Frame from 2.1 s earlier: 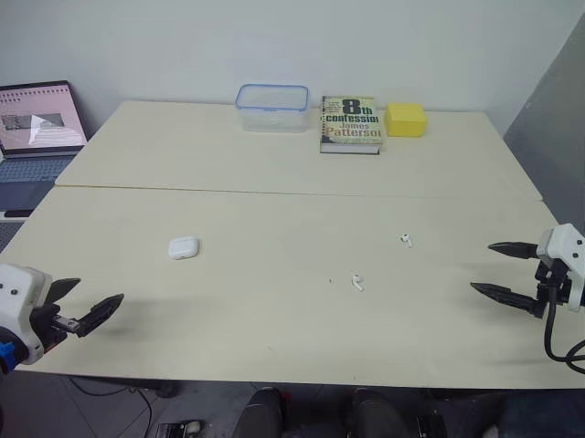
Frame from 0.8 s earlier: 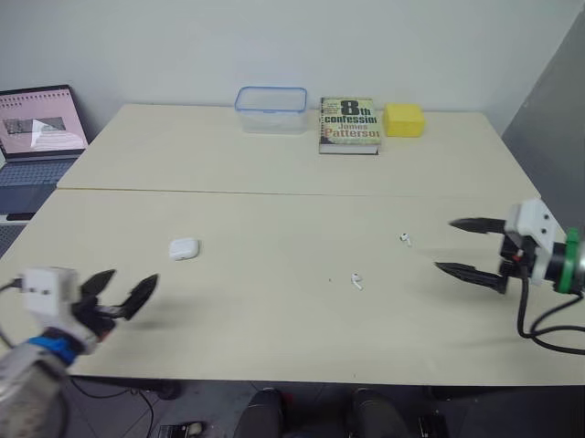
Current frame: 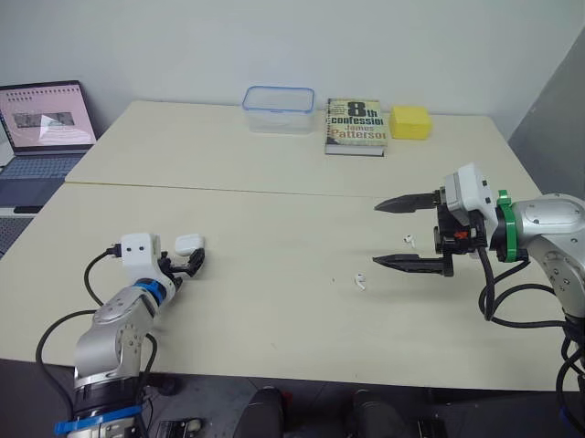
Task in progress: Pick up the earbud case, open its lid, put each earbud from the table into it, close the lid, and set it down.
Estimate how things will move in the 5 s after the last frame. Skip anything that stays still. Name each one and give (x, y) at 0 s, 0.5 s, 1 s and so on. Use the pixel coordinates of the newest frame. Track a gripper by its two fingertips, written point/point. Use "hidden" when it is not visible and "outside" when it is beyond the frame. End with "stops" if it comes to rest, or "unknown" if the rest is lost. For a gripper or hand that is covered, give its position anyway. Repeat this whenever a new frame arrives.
white earbud case: (189, 245) (187, 245) (246, 271) (318, 285) (328, 288) (330, 286) (334, 280) (337, 277) (337, 276) (337, 278) (330, 279)
left gripper: (170, 249)/(201, 249) (171, 246)/(201, 245) (234, 266)/(255, 283) (314, 268)/(321, 305) (327, 269)/(328, 310) (321, 268)/(327, 307) (304, 264)/(314, 304) (322, 259)/(331, 302) (329, 260)/(335, 295) (330, 268)/(335, 289) (322, 271)/(330, 288)
right gripper: (374, 209)/(372, 259) (370, 211)/(369, 263) (387, 235)/(379, 280) (350, 277)/(340, 308) (326, 287)/(318, 304) (327, 286)/(321, 297) (335, 277)/(329, 293) (340, 268)/(334, 289) (340, 266)/(335, 288) (340, 267)/(335, 292) (354, 256)/(352, 289)

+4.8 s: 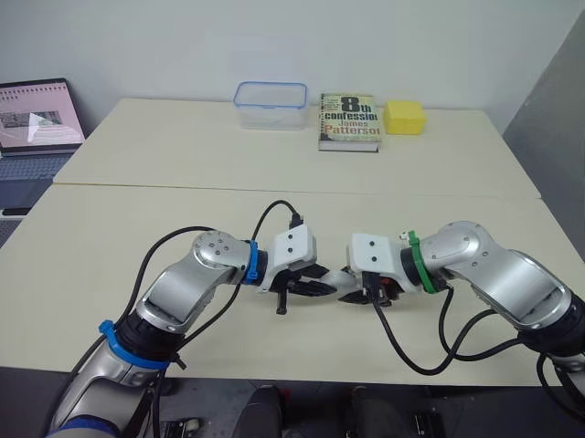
white earbud case: (338, 281) (324, 274) (323, 263) (300, 246) (277, 228) (259, 214) (261, 212) (263, 212) (265, 216) (268, 225) (271, 230)
white earbud: hidden (354, 279) hidden hidden hidden (356, 278) (356, 278) (356, 278) (380, 294) (417, 318) (432, 329)
left gripper: (330, 271)/(336, 290) (314, 269)/(324, 285) (313, 262)/(326, 274) (292, 247)/(305, 257) (271, 233)/(284, 241) (254, 221)/(267, 227) (256, 219)/(270, 224) (258, 219)/(272, 224) (260, 223)/(275, 228) (263, 232)/(277, 236) (266, 237)/(281, 241)
right gripper: (342, 269)/(337, 299) (358, 241)/(360, 278) (339, 241)/(341, 280) (392, 249)/(389, 290) (446, 258)/(437, 300) (474, 262)/(460, 304) (407, 254)/(386, 288) (369, 266)/(353, 284) (373, 287)/(367, 299) (404, 311)/(406, 325) (416, 315)/(424, 345)

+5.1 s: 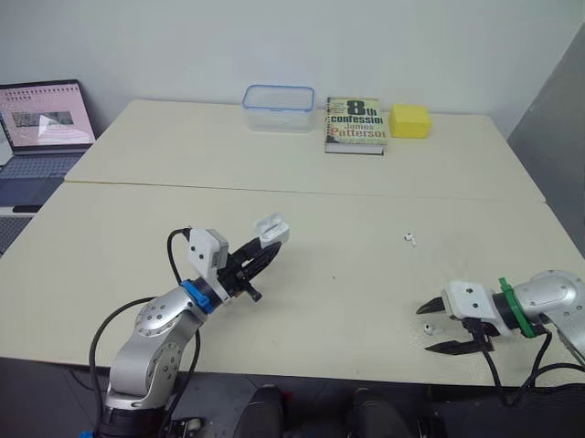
white earbud case: (271, 231) (276, 235) (275, 237) (276, 236) (285, 229) (296, 219) (301, 214) (300, 214) (301, 211) (297, 208) (296, 208)
white earbud: (432, 329) (432, 329) hidden (424, 320) (378, 278) (321, 225) (298, 214) (298, 218) (299, 216) (295, 214) (293, 214)
left gripper: (267, 237)/(282, 242) (271, 240)/(285, 245) (270, 244)/(283, 249) (271, 243)/(285, 248) (281, 235)/(295, 241) (293, 226)/(308, 232) (298, 223)/(312, 229) (296, 223)/(311, 228) (295, 219)/(311, 224) (291, 216)/(306, 221) (290, 216)/(305, 221)
right gripper: (416, 313)/(425, 349) (429, 308)/(436, 346) (420, 310)/(426, 344) (420, 315)/(421, 327) (376, 272)/(373, 280) (321, 218)/(314, 226) (299, 207)/(291, 215) (301, 210)/(287, 228) (378, 199)/(356, 224) (483, 250)/(457, 274) (524, 267)/(490, 292)

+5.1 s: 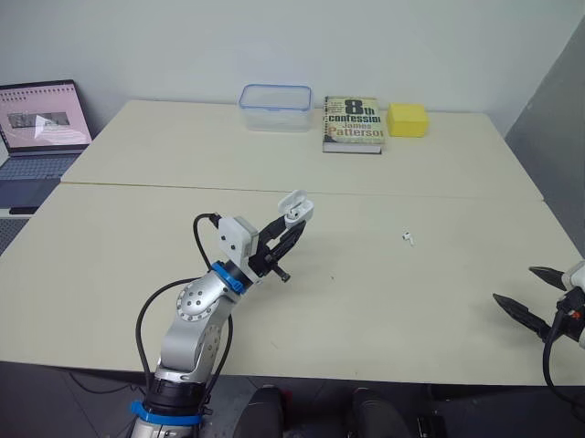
white earbud case: (296, 208) (297, 208) (302, 210) (301, 215) (301, 220) (301, 224) (299, 224) (300, 224) stops
white earbud: (293, 214) (294, 214) (299, 216) (299, 221) (298, 226) (298, 231) stops
white earbud: (407, 238) (407, 238) (409, 238) (418, 266) (427, 293) (436, 320) (456, 331) (459, 334) (460, 335) (456, 330) (451, 325)
left gripper: (290, 216)/(305, 221) (291, 216)/(306, 222) (295, 218)/(311, 224) (295, 223)/(310, 228) (295, 227)/(310, 233) (294, 232)/(309, 238) (293, 232)/(307, 238) (294, 232)/(308, 238) stops
right gripper: (528, 268)/(493, 294) (505, 245)/(470, 271) (425, 224)/(396, 243) (425, 254)/(406, 271) (424, 284)/(417, 299) (424, 315)/(427, 327) (439, 323)/(446, 340) (440, 304)/(451, 342) (459, 302)/(465, 339) (453, 309)/(457, 335) (448, 316)/(449, 330)

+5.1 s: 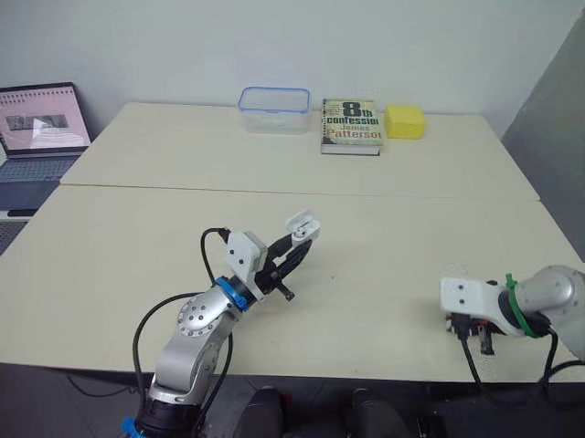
white earbud case: (303, 227) (307, 220) (309, 218) (310, 219) (316, 224) (330, 235) (344, 245) (354, 261) (365, 276) (358, 283) (338, 284)
white earbud: (301, 233) (304, 226) (306, 224) (307, 225) (313, 230) (326, 240) (338, 249) hidden hidden hidden hidden
white earbud: (451, 324) (366, 228) (326, 201) (319, 209) (323, 218) (338, 232) (353, 245) hidden hidden hidden hidden
left gripper: (297, 235)/(312, 240) (300, 228)/(315, 233) (302, 225)/(317, 231) (304, 226)/(319, 232) (310, 231)/(326, 238) (322, 241)/(337, 250) (335, 251)/(349, 262) (344, 261)/(357, 275) (353, 271)/(365, 288) (342, 278)/(355, 295) (317, 282)/(333, 297)
right gripper: (447, 318)/(448, 329) (363, 221)/(359, 232) (324, 194)/(318, 205) (319, 200)/(312, 211) (334, 201)/(326, 214) (375, 192)/(363, 212) (417, 183)/(400, 209) (400, 215)/(390, 232) (383, 247)/(379, 255) (379, 264)/(377, 269) (384, 271)/(382, 276)

